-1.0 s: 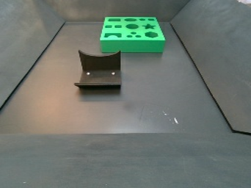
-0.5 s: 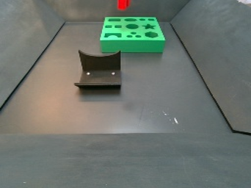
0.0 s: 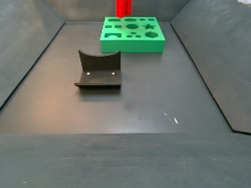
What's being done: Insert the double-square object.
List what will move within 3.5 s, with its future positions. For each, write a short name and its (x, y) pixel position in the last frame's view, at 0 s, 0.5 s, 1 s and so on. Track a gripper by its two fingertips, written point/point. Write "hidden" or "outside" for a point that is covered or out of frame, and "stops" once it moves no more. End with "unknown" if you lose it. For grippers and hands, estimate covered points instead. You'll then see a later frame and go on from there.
red double-square peg: (124, 7) (123, 9) (119, 9) (115, 10) (113, 11) (113, 13) (112, 16) (111, 20)
robot gripper: outside outside outside outside (117, 7)/(117, 5) (117, 11)/(117, 8) (115, 17)/(116, 14) (115, 22)/(115, 19)

